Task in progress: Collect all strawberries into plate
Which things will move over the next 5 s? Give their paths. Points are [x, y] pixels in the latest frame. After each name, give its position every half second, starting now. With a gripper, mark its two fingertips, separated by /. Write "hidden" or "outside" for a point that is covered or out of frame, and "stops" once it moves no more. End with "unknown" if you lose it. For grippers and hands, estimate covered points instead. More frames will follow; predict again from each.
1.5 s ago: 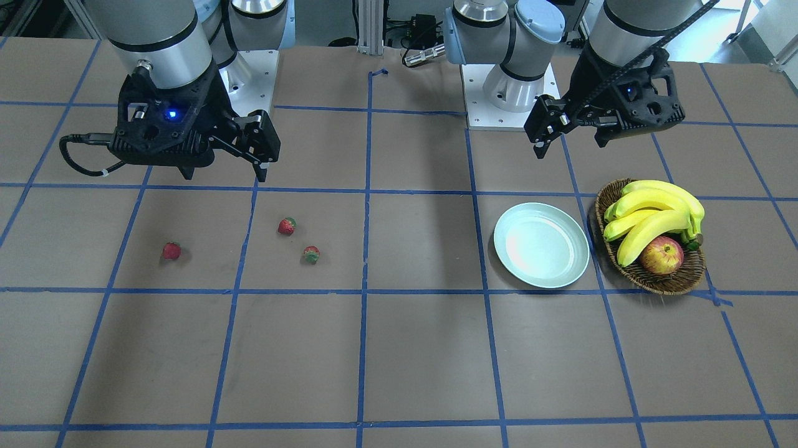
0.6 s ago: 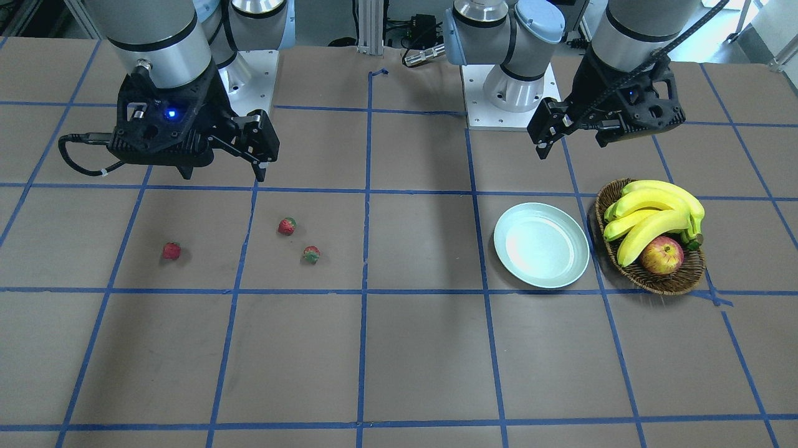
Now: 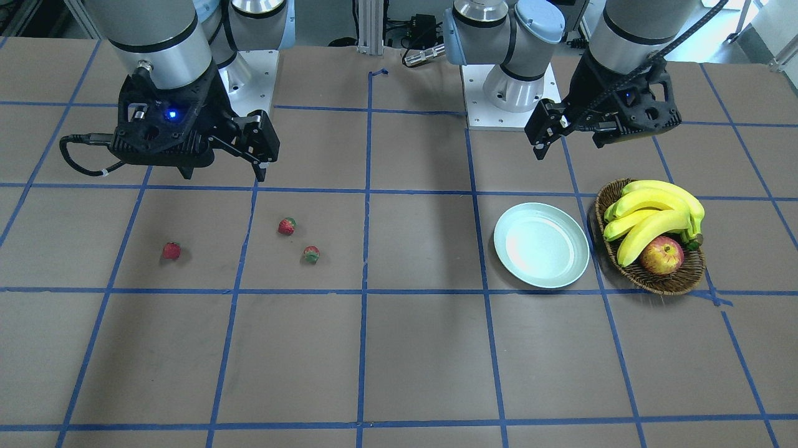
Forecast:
robot's left gripper: [594, 145]/[540, 156] [592, 145]/[538, 157] [591, 147]/[538, 158] [593, 149]/[540, 160] [595, 158]/[542, 169] [595, 163]/[542, 174] [596, 168]/[542, 180] [595, 171]/[542, 182] [596, 164]/[542, 174] [598, 150]/[543, 160] [590, 150]/[536, 159]
robot's right gripper: [259, 174]/[193, 171] [259, 174]/[193, 171] [259, 174]/[193, 171] [260, 174]/[193, 171] [260, 175]/[193, 172] [261, 178]/[195, 175] [274, 200]/[214, 198] [306, 237]/[256, 237] [330, 253]/[288, 254] [327, 254]/[296, 254] [333, 253]/[318, 253]

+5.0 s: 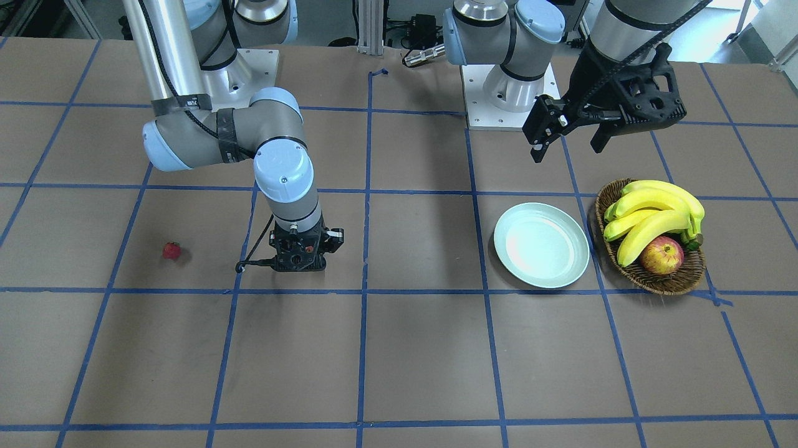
red strawberry: hidden hidden [287, 225] hidden hidden hidden [287, 225] [314, 230] [349, 241] [385, 252] [392, 257]
robot's right gripper: [330, 254]/[315, 254] [396, 240]/[382, 238] [431, 240]/[416, 238] [417, 245]/[375, 240] [318, 243]/[273, 238] [296, 231]/[256, 226] [300, 226]/[271, 224] [312, 230]/[296, 229] [385, 241]/[370, 240] [407, 242]/[382, 242] [353, 251]/[306, 250]

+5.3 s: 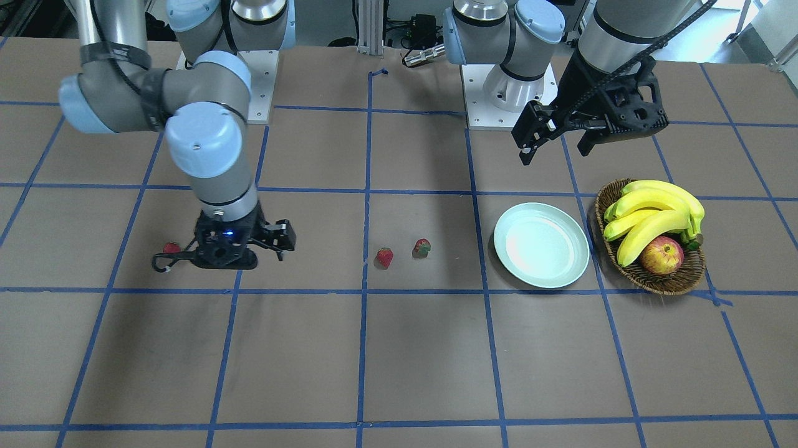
red strawberry: [171, 250] [171, 250] [171, 250] hidden hidden hidden hidden hidden hidden [406, 259] [407, 258]
robot's right gripper: [287, 255]/[238, 253] [199, 248]/[151, 249] [196, 245]/[156, 247] [192, 254]/[158, 256] [179, 257]/[166, 258] [197, 255]/[186, 256] [293, 252]/[283, 253] [389, 259]/[379, 259] [412, 256]/[400, 257] [405, 251]/[363, 252] [291, 233]/[234, 227]

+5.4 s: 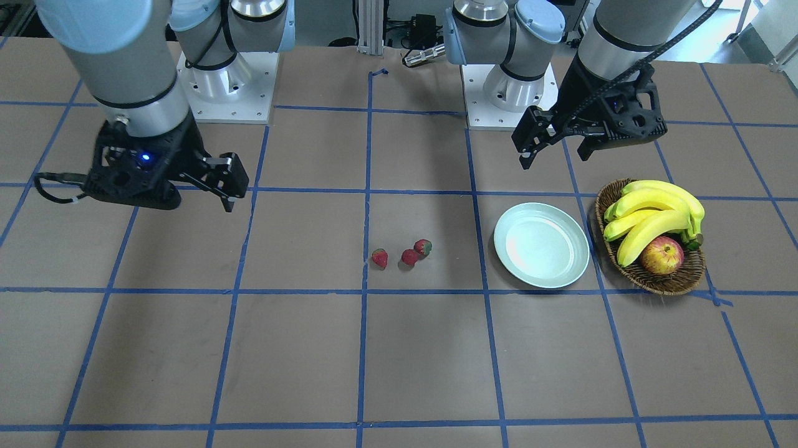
red strawberry: [409, 258] [409, 258] [409, 258] [409, 258] [409, 258] hidden hidden hidden hidden [476, 277] [547, 272]
robot's left gripper: [578, 159]/[526, 167] [571, 176]/[519, 184] [536, 208]/[485, 211] [488, 241]/[442, 231] [455, 260]/[415, 239] [431, 270]/[395, 247] [422, 265]/[391, 243] [412, 261]/[397, 249] [413, 271]/[401, 261] [504, 291]/[488, 284] [584, 283]/[568, 280]
robot's right gripper: [210, 189]/[143, 180] [197, 162]/[123, 157] [225, 167]/[151, 165] [227, 179]/[153, 178] [226, 182]/[152, 181] [227, 179]/[153, 177] [234, 180]/[161, 179] [234, 178]/[161, 177] [244, 176]/[172, 178] [254, 180]/[183, 184] [253, 187]/[180, 191]

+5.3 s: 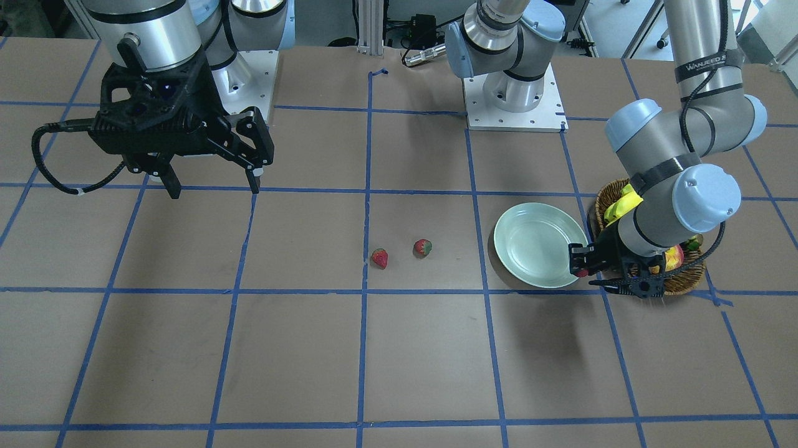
strawberry with green top: [421, 248] [421, 248] [421, 248] [421, 248] [421, 248] [421, 248] hidden hidden hidden [459, 253] [530, 257]
red strawberry: [583, 270] [577, 270] [570, 270] [564, 270] stops
robot's left gripper: [586, 272]/[571, 271] [576, 254]/[563, 255] [581, 241]/[551, 245] [571, 247]/[532, 255] [510, 244]/[470, 253] [461, 239]/[425, 253] [449, 236]/[416, 254] [439, 233]/[406, 251] [427, 239]/[412, 247] [447, 258]/[435, 264] [532, 257]/[519, 262]

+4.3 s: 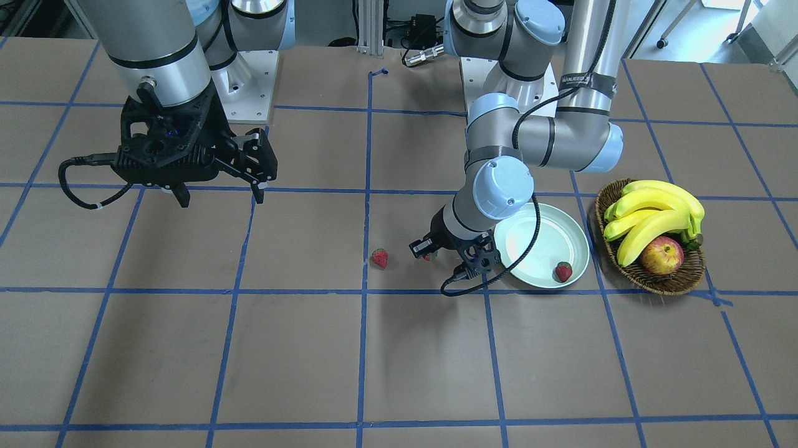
strawberry with green top: [429, 251] [500, 255] [546, 256] [540, 252] stops
robot's left gripper: [429, 246]/[418, 252] [496, 264]/[482, 270] [554, 244]/[540, 248] [552, 233]/[539, 236] [569, 236]/[532, 244] [516, 252]/[475, 260] [447, 249]/[407, 265] [407, 254]/[368, 269] [400, 256]/[362, 270] [396, 257]/[360, 269] [382, 261]/[369, 266]

